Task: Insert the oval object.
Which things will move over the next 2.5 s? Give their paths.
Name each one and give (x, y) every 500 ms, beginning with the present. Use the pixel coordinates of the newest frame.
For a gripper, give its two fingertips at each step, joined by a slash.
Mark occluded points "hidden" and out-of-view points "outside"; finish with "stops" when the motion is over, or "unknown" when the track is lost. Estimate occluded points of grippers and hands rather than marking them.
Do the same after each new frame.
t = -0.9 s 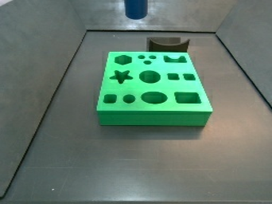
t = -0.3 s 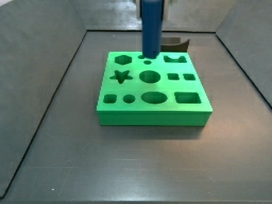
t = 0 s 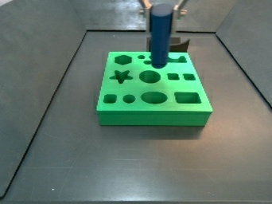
blue oval peg: (161, 36) (164, 47) (160, 70) (157, 74) (156, 76) (156, 78)
robot gripper: (148, 32)/(173, 34) (152, 43)/(176, 49) (152, 61)/(170, 74) (152, 64)/(163, 79) (154, 66)/(161, 81) (155, 67)/(159, 83)

